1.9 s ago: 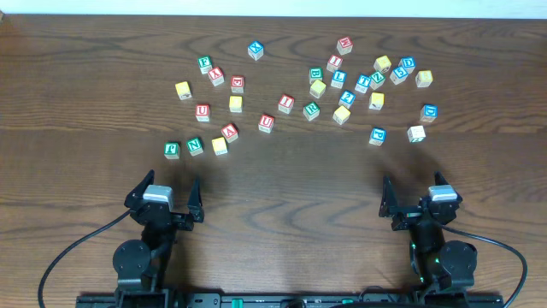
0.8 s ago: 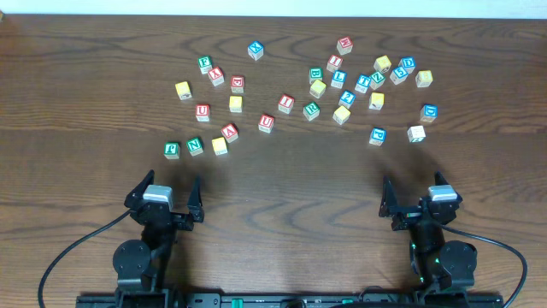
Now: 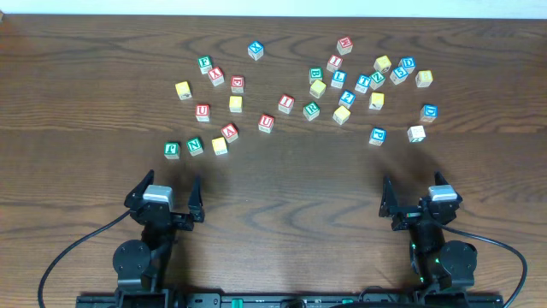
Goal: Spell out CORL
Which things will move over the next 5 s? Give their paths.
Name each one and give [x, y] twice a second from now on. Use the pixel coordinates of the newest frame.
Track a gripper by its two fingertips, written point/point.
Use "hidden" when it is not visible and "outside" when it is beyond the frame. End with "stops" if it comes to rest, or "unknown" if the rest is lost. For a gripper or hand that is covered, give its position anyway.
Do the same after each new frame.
robot's left gripper: [154, 171]/[197, 177] [148, 161]/[195, 166] [152, 91]/[198, 90] [177, 101]/[214, 98] [174, 133]/[214, 125] [190, 145]/[227, 140] [203, 142]/[235, 136] [206, 154]/[233, 148] [211, 154]/[235, 149] stops

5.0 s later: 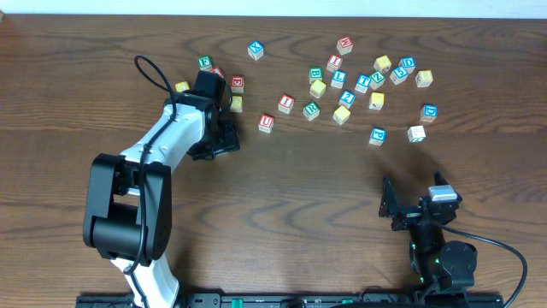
robot's left gripper: [209, 151]/[233, 146] [212, 149]/[231, 145] [210, 150]/[228, 147] [211, 150]/[229, 147] [216, 149]/[224, 147] [214, 144]/[223, 142] [243, 158]/[253, 159] [240, 180]/[249, 180] [249, 194]/[258, 194] [252, 194]/[261, 194] [250, 194]/[265, 194]

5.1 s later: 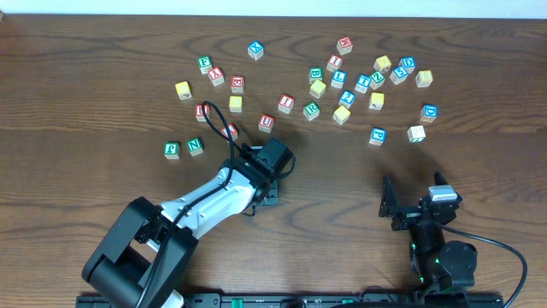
robot's left gripper: [250, 194]/[265, 194] [244, 184]/[267, 185] [217, 136]/[259, 137] [205, 90]/[248, 92] [207, 97]/[245, 99] [211, 89]/[249, 91] [213, 96]/[250, 99] [219, 94]/[255, 100] [221, 93]/[257, 99] [221, 102]/[254, 106] [226, 103]/[249, 105]

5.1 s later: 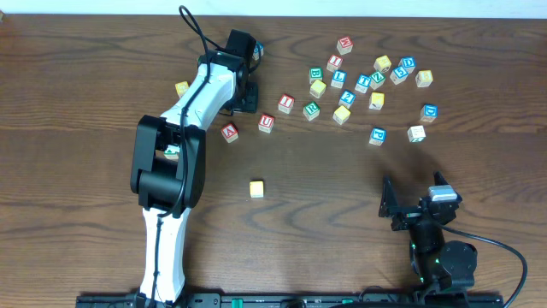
robot's left gripper: [227, 103]/[248, 105] [232, 103]/[243, 105] [233, 103]/[242, 105] [222, 75]/[233, 76] [235, 129]/[247, 131] [262, 173]/[273, 174] [269, 178]/[279, 179] [269, 178]/[279, 179] [267, 183]/[277, 184] [267, 183]/[277, 184] [268, 188]/[278, 189]

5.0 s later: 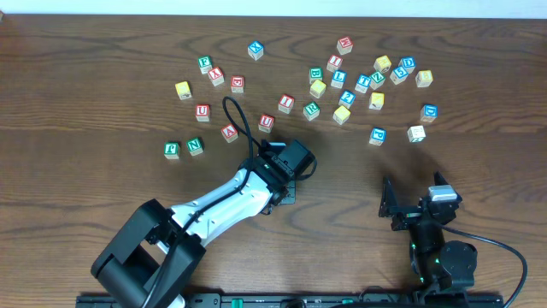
robot's left gripper: [268, 188]/[278, 189] [269, 188]/[278, 189] [269, 188]/[278, 189] [268, 189]/[278, 190] [269, 189]/[278, 190] [269, 189]/[278, 190] [268, 189]/[279, 190] [267, 189]/[280, 190] [266, 189]/[280, 190] [268, 183]/[282, 184] [237, 158]/[262, 161]

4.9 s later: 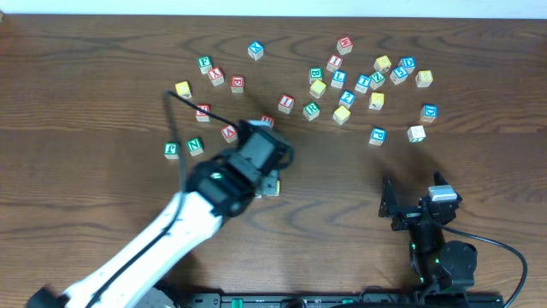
robot's left gripper: [250, 168]/[272, 170] [172, 139]/[217, 139] [138, 137]/[184, 134] [115, 137]/[159, 130] stops
robot's right gripper: [386, 177]/[431, 172] [386, 177]/[431, 172] [386, 177]/[431, 172] [379, 179]/[423, 168] [373, 97]/[418, 79] [313, 101]/[344, 79] [309, 105]/[339, 90] [298, 113]/[326, 100] [296, 113]/[319, 102] [298, 113]/[322, 101] [302, 116]/[321, 105]

